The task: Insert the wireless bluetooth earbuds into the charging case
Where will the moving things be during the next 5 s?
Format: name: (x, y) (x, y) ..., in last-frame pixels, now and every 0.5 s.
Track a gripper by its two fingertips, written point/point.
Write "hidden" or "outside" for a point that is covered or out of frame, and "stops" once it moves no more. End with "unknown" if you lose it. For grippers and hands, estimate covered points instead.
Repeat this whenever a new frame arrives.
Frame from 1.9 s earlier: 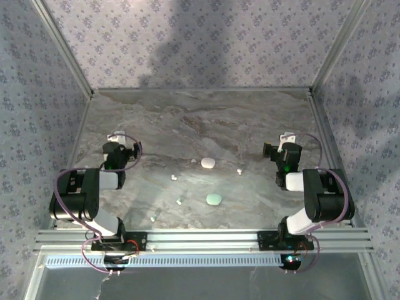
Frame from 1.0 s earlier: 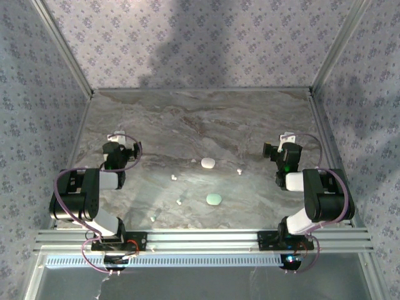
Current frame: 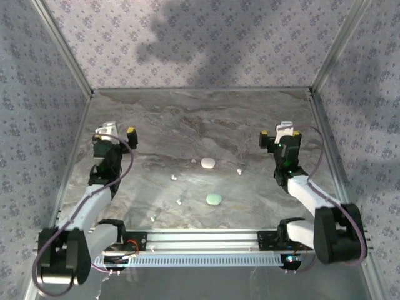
robot's left gripper: (105, 132)/(129, 129) (123, 134)/(142, 130) (130, 150)/(148, 145) (139, 157)/(155, 150) (139, 156)/(156, 149) (139, 155)/(156, 148) (138, 155)/(155, 147) (140, 155)/(158, 147) (143, 156)/(161, 149) (143, 155)/(162, 149) (146, 155)/(164, 150)
robot's right gripper: (266, 132)/(290, 132) (270, 130)/(294, 135) (249, 152)/(268, 157) (218, 158)/(236, 156) (200, 152)/(217, 148) (193, 162)/(208, 158) (196, 169)/(211, 165) (200, 169)/(215, 163) (201, 170)/(214, 165) stops

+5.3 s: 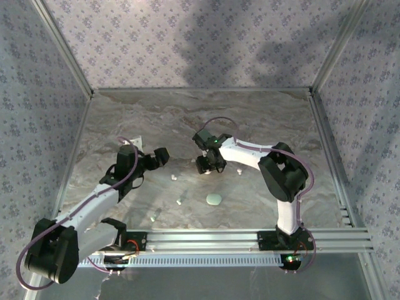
pale pink charging case: (208, 167) (209, 167) (208, 166) (206, 163) (203, 158) (201, 154) (200, 153) (199, 152) (200, 156) (199, 160) (197, 163)
robot's left gripper: (148, 156)/(166, 151) (148, 155)/(166, 150) (149, 155)/(166, 150) (165, 154)/(178, 150) (185, 154)/(192, 151) (188, 156)/(194, 153) (189, 155)/(195, 153) (186, 158)/(193, 155) (185, 152)/(186, 152) (190, 157)/(191, 156) (192, 158)/(192, 158)
robot's right gripper: (203, 169)/(214, 166) (203, 169)/(214, 166) (203, 167)/(212, 165) (205, 163)/(213, 162) (201, 155)/(208, 155) (198, 152)/(204, 154) (197, 151)/(203, 153) (199, 148)/(204, 150) (200, 152)/(206, 154) (196, 157)/(202, 159) (193, 159)/(198, 162)

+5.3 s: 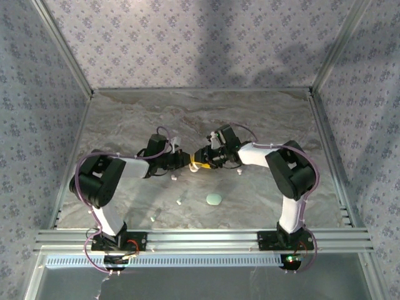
robot's left gripper: (192, 161)/(193, 160) (194, 161)/(195, 161) (195, 162)/(197, 161) (198, 162)/(200, 161) (200, 164)/(202, 164) (193, 160)/(197, 159) (180, 159)/(193, 155) stops
robot's right gripper: (193, 161)/(199, 164) (194, 161)/(201, 165) (196, 161)/(205, 166) (199, 160)/(210, 164) (203, 155)/(210, 158) (204, 161)/(216, 163) (200, 164)/(213, 162) (205, 166)/(218, 162) (208, 163)/(221, 158) (207, 160)/(220, 156) (207, 164)/(221, 159)

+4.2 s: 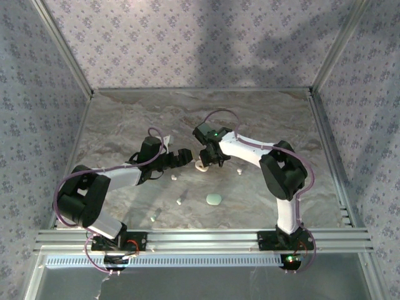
robot's left gripper: (178, 159)/(192, 155) (177, 159)/(191, 155) (177, 158)/(191, 155) (177, 158)/(191, 155) (176, 158)/(190, 154) (161, 156)/(175, 149) (162, 156)/(175, 149) (162, 156)/(176, 149) (162, 156)/(176, 149) (164, 159)/(177, 152) (164, 159)/(177, 152)
robot's right gripper: (208, 162)/(221, 157) (206, 161)/(220, 157) (207, 165)/(221, 160) (210, 163)/(224, 157) (208, 161)/(222, 156) (201, 159)/(204, 158) (196, 163)/(198, 163) (194, 167)/(198, 165) (200, 169)/(212, 164) (206, 171)/(219, 166) (210, 167)/(222, 162)

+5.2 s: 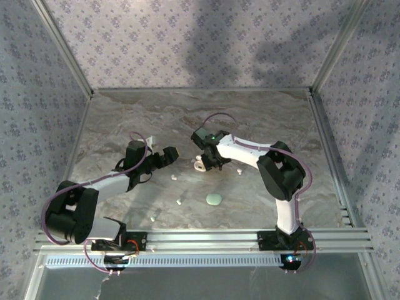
robot's left gripper: (164, 159)/(177, 152) (170, 160)/(184, 156) (188, 160)/(203, 163) (190, 161)/(205, 165) (190, 161)/(205, 166) (190, 161)/(205, 166) (190, 161)/(206, 166) (195, 162)/(211, 169) stops
robot's right gripper: (211, 165)/(223, 160) (213, 162)/(226, 157) (233, 167)/(247, 166) (231, 168)/(244, 169) (227, 171)/(240, 172) (224, 177)/(237, 177) (231, 166)/(241, 168) (242, 168)/(246, 170) (236, 168)/(240, 170) stops

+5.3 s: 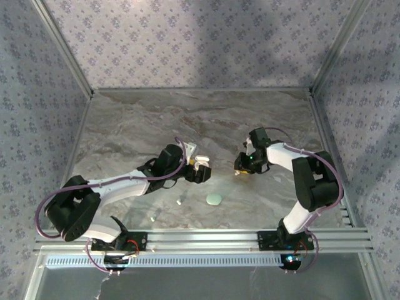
robot's left gripper: (194, 163)/(210, 170) (194, 163)/(210, 170) (191, 161)/(208, 167) (178, 157)/(195, 158) (168, 153)/(184, 150) (160, 156)/(176, 154) (154, 152)/(170, 150) (153, 152)/(169, 150) (151, 155)/(168, 152) stops
robot's right gripper: (235, 169)/(239, 170) (235, 170)/(239, 171) (236, 172)/(238, 172) (240, 157)/(242, 157) (235, 157)/(236, 155) (223, 160)/(225, 159) (210, 159)/(211, 158) (205, 159)/(206, 159) stops

